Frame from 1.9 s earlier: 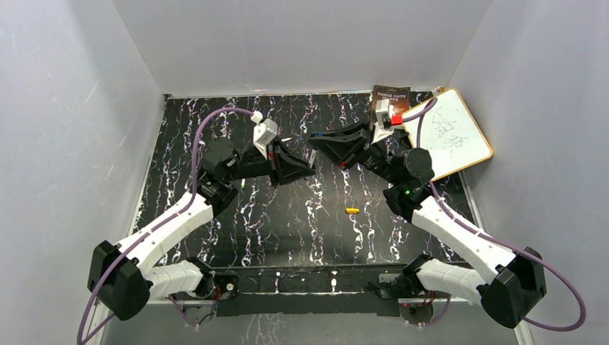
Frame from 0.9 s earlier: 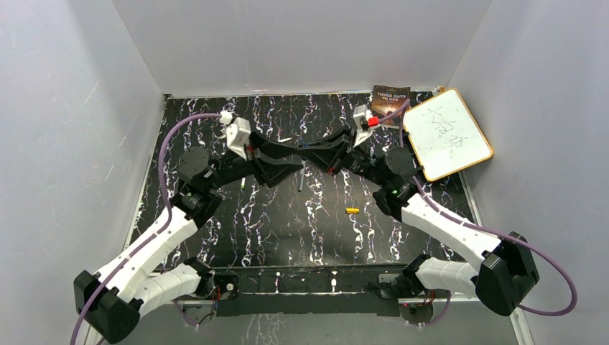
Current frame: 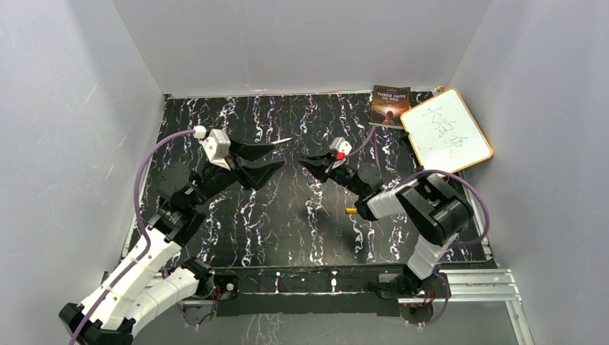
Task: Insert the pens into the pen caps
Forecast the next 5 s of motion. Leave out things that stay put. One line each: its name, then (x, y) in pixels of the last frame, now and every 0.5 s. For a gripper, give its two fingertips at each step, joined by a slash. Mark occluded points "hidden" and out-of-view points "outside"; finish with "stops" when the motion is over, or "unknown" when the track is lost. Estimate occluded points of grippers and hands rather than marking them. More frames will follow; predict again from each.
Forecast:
white pen with blue cap: (306, 172) (326, 199) (327, 174) (315, 160) (311, 174) (304, 180) (299, 182) (299, 182) (300, 182) (300, 182) (293, 180)
robot's left gripper: (276, 146)/(285, 159) (277, 147)/(286, 159) (279, 159)/(294, 175) (248, 157)/(270, 162) (244, 160)/(266, 163) (248, 162)/(269, 164) (263, 166)/(276, 162) (283, 177)/(298, 171) (293, 181)/(303, 178) (293, 183)/(297, 182) (287, 181)/(289, 181)
robot's right gripper: (299, 158)/(301, 155) (302, 187)/(304, 185) (307, 150)/(309, 149) (302, 134)/(304, 134) (301, 154)/(303, 154) (298, 158)/(306, 159) (314, 124)/(326, 126) (330, 137)/(344, 137) (338, 140)/(353, 141) stops

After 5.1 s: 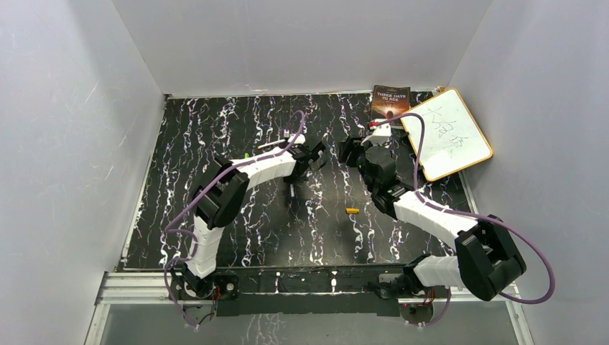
white pen with blue cap: (291, 180) (265, 173) (257, 172) stops
robot's left gripper: (289, 181)/(291, 181) (262, 175)/(264, 175) (255, 173)/(257, 173) (249, 175)/(254, 175) (245, 170)/(255, 171) (265, 134)/(281, 144) (266, 135)/(276, 143) (269, 137)/(277, 146) (269, 146)/(271, 149) (271, 150)/(272, 151) (277, 136)/(278, 136)
robot's right gripper: (340, 141)/(355, 142) (337, 144)/(351, 145) (336, 145)/(350, 146) (337, 147)/(352, 148) (338, 146)/(353, 147) (340, 146)/(354, 147) (342, 148)/(357, 148) (343, 151)/(357, 151) (343, 153)/(357, 153) (341, 156)/(355, 155) (322, 156)/(336, 153)

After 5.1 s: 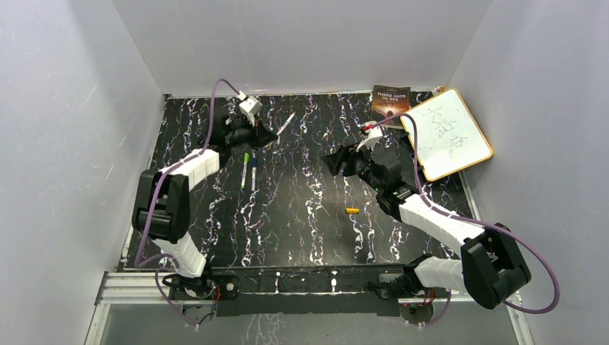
white pen with orange tip: (283, 129) (293, 134) (299, 138) (304, 140) (305, 142) (305, 143) (302, 144) (300, 146) (296, 151) stops
robot's left gripper: (277, 136)/(278, 136) (292, 146)/(292, 147) (294, 149)/(295, 151) (299, 155)/(299, 157) (300, 152)/(302, 159) (302, 154)/(303, 158) (304, 156)/(304, 159) (305, 163)/(305, 164) (301, 161)/(302, 162) (299, 165)/(300, 166) (298, 166)/(298, 167)
robot's right gripper: (322, 156)/(337, 153) (304, 146)/(311, 139) (303, 146)/(307, 139) (300, 142)/(301, 138) (300, 142)/(300, 141) (299, 144)/(300, 143) (297, 148)/(297, 146) (295, 153)/(295, 151) (323, 145)/(336, 141) (362, 196)/(363, 196) (360, 210)/(361, 211)

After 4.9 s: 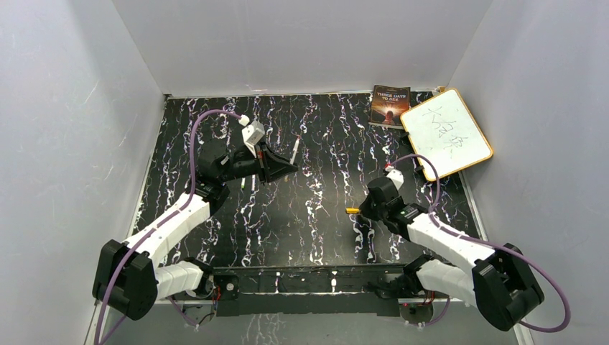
yellow pen cap: (352, 211) (352, 211) (352, 212) (351, 213) (350, 213) (350, 213) hidden hidden hidden hidden (326, 172)
robot's left gripper: (297, 166)/(298, 168) (296, 167)/(297, 168) (296, 166)/(296, 168) (296, 168)/(296, 170) (295, 168)/(296, 170) (294, 168)/(295, 170) (294, 168)/(295, 170) (294, 169)/(295, 170) (294, 168)/(295, 170) (294, 169)/(295, 170) (300, 179)/(300, 180)
robot's right gripper: (360, 206)/(362, 207) (359, 202)/(361, 202) (359, 208)/(361, 208) (355, 211)/(356, 211) (345, 201)/(364, 202) (346, 212)/(360, 211) (338, 218)/(350, 217) (338, 213)/(351, 211) (342, 214)/(348, 212) (342, 212)/(344, 212) (326, 177)/(328, 177)

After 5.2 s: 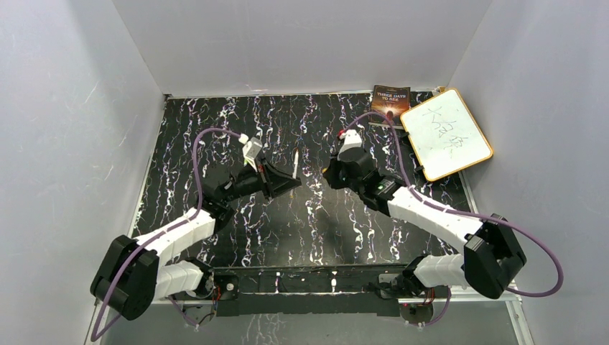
white pen with orange tip: (295, 169) (298, 172) (301, 173) (301, 172) (301, 172) (301, 172) (301, 172) (304, 169) (307, 167) (311, 164) (316, 163)
yellow pen cap: (326, 172) (312, 149) (299, 129) (298, 135) (297, 139) (296, 142) (295, 143) (299, 144) (303, 144) (307, 144) (314, 144)
robot's left gripper: (301, 180)/(301, 181) (308, 187)/(309, 188) (311, 184)/(311, 185) (311, 182)/(311, 183) (311, 182)/(311, 183) (311, 182)/(311, 183) (311, 182)/(311, 183) (314, 178)/(314, 180) (316, 172)/(317, 173) (321, 167)/(322, 168) (323, 168)/(324, 170)
robot's right gripper: (325, 173)/(327, 173) (307, 131)/(309, 131) (299, 127)/(300, 126) (299, 132)/(300, 131) (297, 137)/(297, 136) (294, 137)/(295, 136) (294, 141)/(295, 140) (300, 142)/(301, 141) (300, 144)/(301, 143) (309, 142)/(310, 140) (314, 145)/(315, 143)

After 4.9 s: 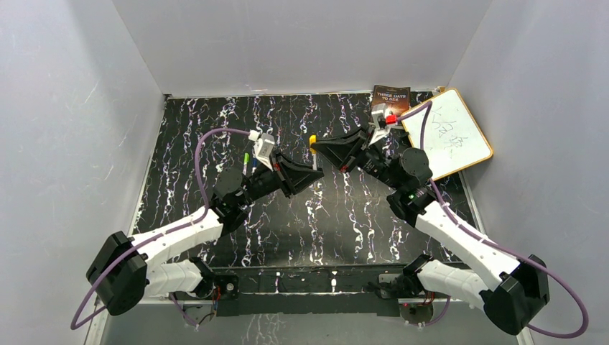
robot's left gripper: (322, 169)/(323, 170) (324, 168)/(325, 169) (317, 157)/(318, 159) (315, 153)/(319, 160) (314, 157)/(318, 166) (307, 154)/(314, 169) (299, 147)/(310, 160) (310, 163)/(317, 177) (314, 167)/(319, 175) (320, 171)/(320, 172) (319, 167)/(320, 169)

